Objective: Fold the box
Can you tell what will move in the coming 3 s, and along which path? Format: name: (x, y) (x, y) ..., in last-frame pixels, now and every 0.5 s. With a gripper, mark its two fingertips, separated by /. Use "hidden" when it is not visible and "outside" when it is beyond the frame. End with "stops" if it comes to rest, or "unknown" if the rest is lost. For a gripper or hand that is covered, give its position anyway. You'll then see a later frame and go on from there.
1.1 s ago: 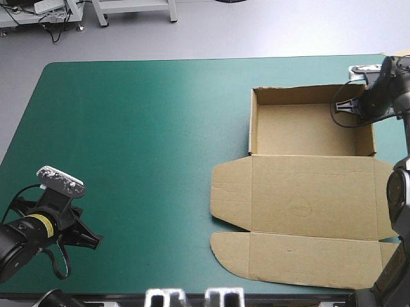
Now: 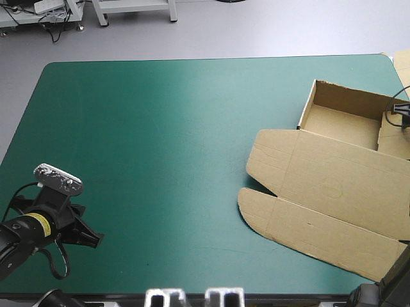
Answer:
left gripper: (104, 235)/(101, 240) (105, 236)/(101, 241) (105, 237)/(102, 242) (107, 238)/(104, 243) (108, 242)/(105, 247) (110, 245)/(107, 251) (111, 248)/(108, 253)
right gripper: (404, 119)/(405, 123) outside outside (328, 100)/(330, 107) (330, 148)/(332, 154) (332, 195)/(334, 201) (334, 230)/(336, 237)

